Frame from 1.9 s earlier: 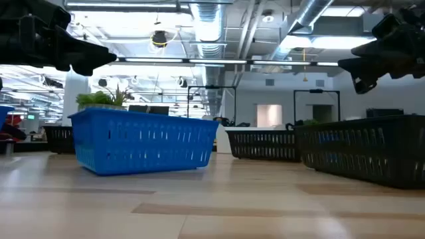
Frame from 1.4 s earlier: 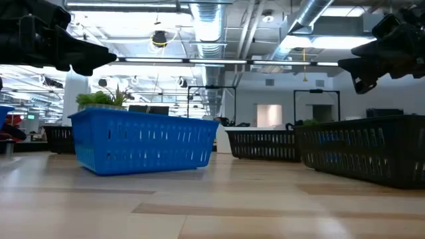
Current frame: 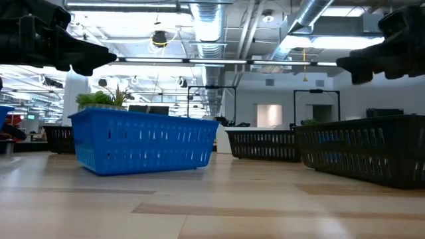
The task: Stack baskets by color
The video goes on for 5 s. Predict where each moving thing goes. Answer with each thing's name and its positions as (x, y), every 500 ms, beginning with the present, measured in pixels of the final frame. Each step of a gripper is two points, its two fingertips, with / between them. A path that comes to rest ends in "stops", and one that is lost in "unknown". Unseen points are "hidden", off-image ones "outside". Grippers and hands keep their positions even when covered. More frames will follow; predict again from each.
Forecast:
robot's left gripper: (115, 58)/(107, 53) (115, 60)/(107, 50) (117, 61)/(112, 50) (116, 39)/(112, 25) (110, 24)/(108, 7) (128, 21)/(130, 7) (149, 27)/(151, 13) (179, 30)/(181, 16) (200, 30)/(200, 14) (186, 19)/(185, 4) (185, 20)/(184, 5)
robot's right gripper: (352, 59)/(338, 65) (351, 61)/(337, 63) (349, 47)/(336, 53) (348, 29)/(336, 41) (330, 29)/(331, 41) (357, 47)/(359, 61) (383, 52)/(382, 67) (387, 51)/(385, 66) outside outside outside

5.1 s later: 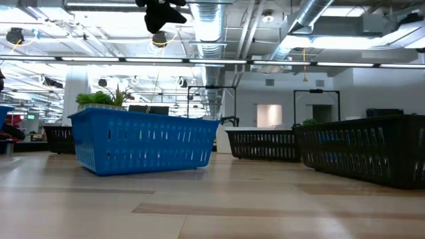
white plastic basket: hidden hidden (357, 61) (305, 80) (256, 61) (236, 57) (221, 61) (198, 77) (174, 94) (162, 104) (159, 106)
black slotted basket: (367, 151) (307, 147) stops
robot's left gripper: (185, 20)/(184, 5) (185, 23)/(185, 9) (202, 26)/(204, 13) (210, 22)/(212, 16) (213, 27)/(217, 23) (210, 43)/(216, 42) (207, 48)/(207, 48) (169, 74)/(169, 74) (138, 91)/(138, 91) (139, 101)/(139, 101) (135, 102)/(135, 102)
robot's right gripper: outside outside (370, 59)/(370, 59) (314, 69)/(314, 69) (271, 54)/(271, 54) (256, 51)/(256, 51) (252, 48)/(254, 46) outside outside outside outside

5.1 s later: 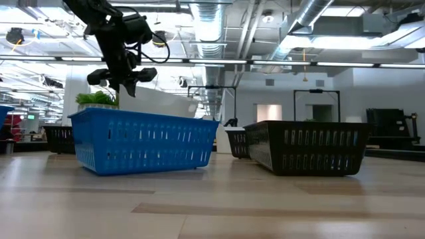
white plastic basket: (158, 106) (159, 106) (160, 111) (161, 116) (161, 119) (161, 117) (169, 114) (169, 120) (169, 129) stops
robot's left gripper: (133, 102)/(133, 102) (133, 103)/(133, 103) (133, 102)/(138, 102) (142, 90)/(150, 88) (133, 97)/(142, 96) (138, 106)/(138, 106) (143, 105)/(143, 105) (141, 115)/(141, 115) (139, 114)/(147, 113) (149, 95)/(160, 92) (169, 96)/(178, 91)
robot's right gripper: outside outside outside (266, 22)/(272, 21) (257, 60)/(262, 56) (257, 58)/(262, 55) (257, 58)/(262, 55) (257, 58)/(262, 55) (256, 60)/(262, 56) (259, 56)/(264, 52) (271, 54)/(278, 51)

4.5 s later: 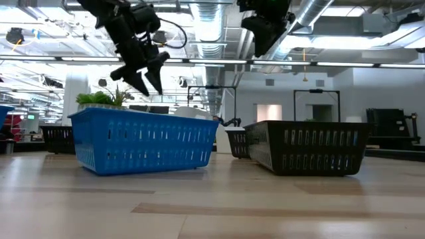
white plastic basket: (249, 139) (249, 139) (249, 139) (248, 139) (246, 139) (244, 139) (244, 139) (245, 138) (246, 116) (247, 91) (243, 78)
black slotted basket: (271, 145) (271, 145) (271, 145) (271, 145) (271, 145) (271, 145) (271, 145) (279, 146) (284, 146) stops
robot's left gripper: (149, 95)/(160, 92) (169, 96)/(178, 91) (187, 100)/(195, 93) (187, 92)/(195, 84) (187, 92)/(195, 84) (187, 92)/(195, 84) (187, 92)/(195, 84) (187, 93)/(195, 84) (187, 93)/(195, 85) (192, 84)/(201, 75) (199, 69)/(208, 58)
robot's right gripper: (259, 56)/(264, 52) (271, 54)/(278, 51) (278, 97)/(286, 95) (283, 119)/(292, 118) (278, 130)/(288, 129) (274, 110)/(282, 111) (271, 132)/(280, 132) (273, 140)/(274, 140) (268, 114)/(268, 114) (272, 83)/(272, 83) (265, 74)/(265, 74)

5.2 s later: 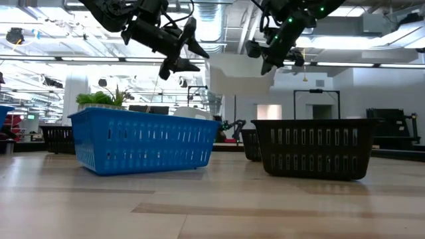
white plastic basket: (240, 75) (238, 73) (234, 74) (231, 74) (224, 69) (204, 74) (167, 83) (171, 107) (170, 116) (170, 118) (170, 119)
robot's left gripper: (200, 68)/(208, 57) (199, 68)/(208, 57) (195, 73)/(203, 66) (198, 70)/(198, 70) (194, 72)/(194, 72) (181, 69)/(181, 69) (149, 76)/(149, 76) (152, 100)/(152, 100) (147, 107)/(148, 106) (147, 101)/(158, 97) (141, 80)/(149, 72)
robot's right gripper: (262, 72)/(262, 72) (259, 70)/(259, 70) (256, 68)/(256, 68) (252, 63)/(255, 64) (241, 44)/(253, 46) (259, 9)/(270, 14) (264, 20)/(275, 24) (264, 32)/(276, 33) (266, 34)/(277, 35) stops

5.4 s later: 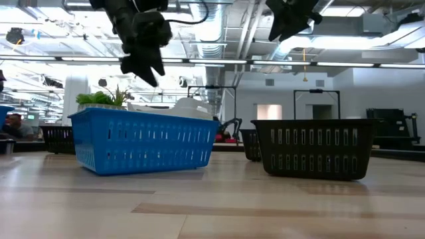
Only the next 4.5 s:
robot's left gripper: (157, 86)/(163, 76) (168, 93)/(175, 84) (176, 129)/(184, 127) (178, 125)/(190, 125) (174, 110)/(185, 108) (151, 88)/(160, 80) (110, 87)/(113, 78) (97, 86)/(99, 82) (108, 82)/(109, 76) (120, 76)/(116, 66)
robot's right gripper: (270, 39)/(280, 40) (270, 40)/(281, 40) (272, 42)/(282, 42) (273, 43)/(283, 43) (275, 46)/(286, 45) (275, 56)/(285, 56) (277, 79)/(286, 78) (279, 86)/(286, 84) stops

